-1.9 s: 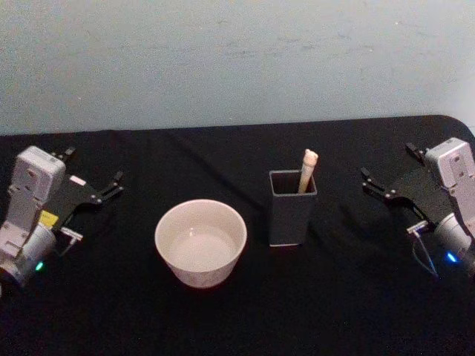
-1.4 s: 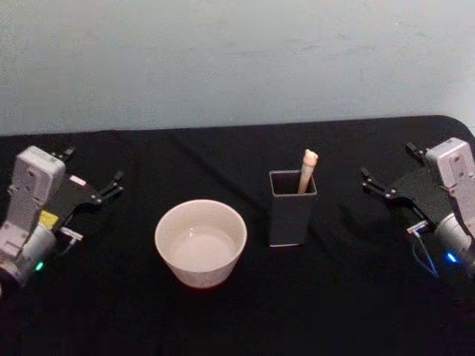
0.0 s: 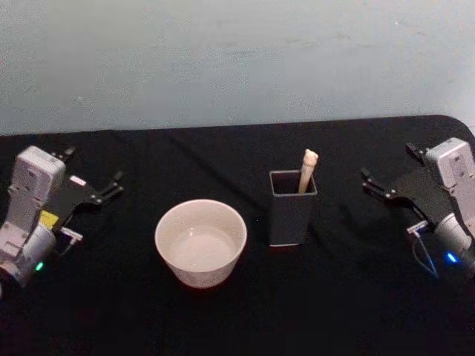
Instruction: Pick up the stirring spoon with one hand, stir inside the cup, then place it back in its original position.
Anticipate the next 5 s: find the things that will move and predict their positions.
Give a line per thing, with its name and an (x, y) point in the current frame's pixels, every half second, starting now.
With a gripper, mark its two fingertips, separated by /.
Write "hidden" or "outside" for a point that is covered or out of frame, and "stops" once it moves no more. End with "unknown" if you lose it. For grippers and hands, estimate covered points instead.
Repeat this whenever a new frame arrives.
metal spoon with cream handle: (301, 194) (301, 194) (301, 194) (301, 194) (301, 194) (301, 194) (301, 194) (300, 193) (300, 192) (299, 185) (300, 151)
robot's right gripper: (367, 172)/(410, 148) (367, 172)/(410, 149) (357, 175)/(398, 153) (327, 188)/(363, 166) (301, 182)/(336, 160) (289, 169)/(324, 149) (288, 168)/(323, 148) (293, 164)/(317, 150) (302, 160)/(310, 155) (299, 148)/(306, 143) (304, 110)/(312, 105)

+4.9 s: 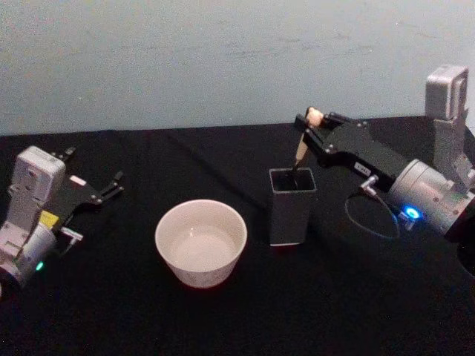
metal spoon with cream handle: (299, 158) (302, 125) (263, 129) (219, 157) (206, 181) (198, 201) (198, 208) (206, 215) (208, 222) (191, 218) (200, 205)
robot's right gripper: (302, 119)/(310, 113) (308, 86)/(317, 80) (267, 91)/(274, 85) (216, 124)/(222, 115) (193, 155)/(198, 146) (186, 174)/(191, 165) (185, 183)/(190, 173) (201, 182)/(207, 172) (197, 198)/(202, 188) (176, 190)/(182, 180) (190, 175)/(196, 166)

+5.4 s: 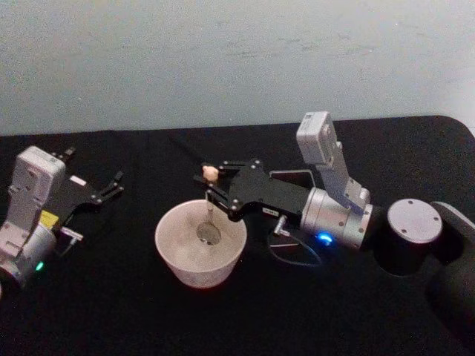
metal spoon with cream handle: (209, 207) (215, 220) (201, 216) (198, 209) (213, 204) (217, 208) (206, 206) (199, 203) (214, 202) (215, 218) (199, 222)
robot's right gripper: (199, 179)/(205, 170) (204, 192)/(209, 182) (180, 198)/(185, 188) (188, 177)/(194, 168) (203, 175)/(209, 166) (210, 187)/(216, 177) (185, 191)/(190, 181) (189, 173)/(194, 164) (203, 171)/(209, 162) (210, 188)/(216, 178) (185, 196)/(190, 187)

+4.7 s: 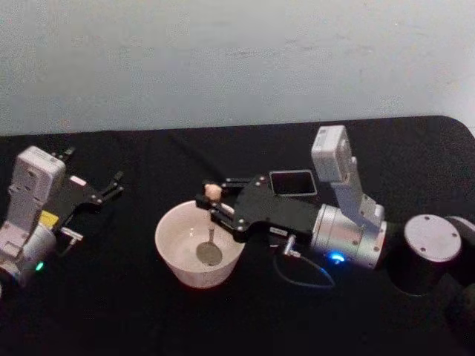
metal spoon with cream handle: (212, 227) (197, 217) (211, 198) (230, 172) (248, 147) (269, 128) (294, 141) (300, 159) (297, 182) (295, 195) (294, 199)
robot's right gripper: (200, 198)/(205, 188) (183, 187)/(188, 178) (199, 174)/(205, 165) (200, 161)/(206, 151) (223, 112)/(230, 102) (275, 96)/(282, 85) (292, 112)/(299, 102) (296, 128)/(303, 118) (292, 153)/(298, 145) (290, 167)/(296, 159) (291, 173)/(297, 165)

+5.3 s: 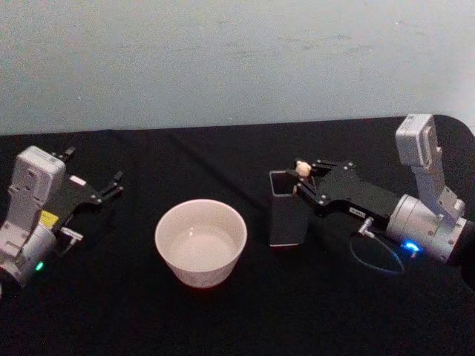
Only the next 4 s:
robot's right gripper: (291, 173)/(297, 165) (286, 176)/(300, 160) (279, 184)/(307, 153) (286, 151)/(318, 118) (333, 117)/(375, 95) (327, 164)/(366, 146) stops

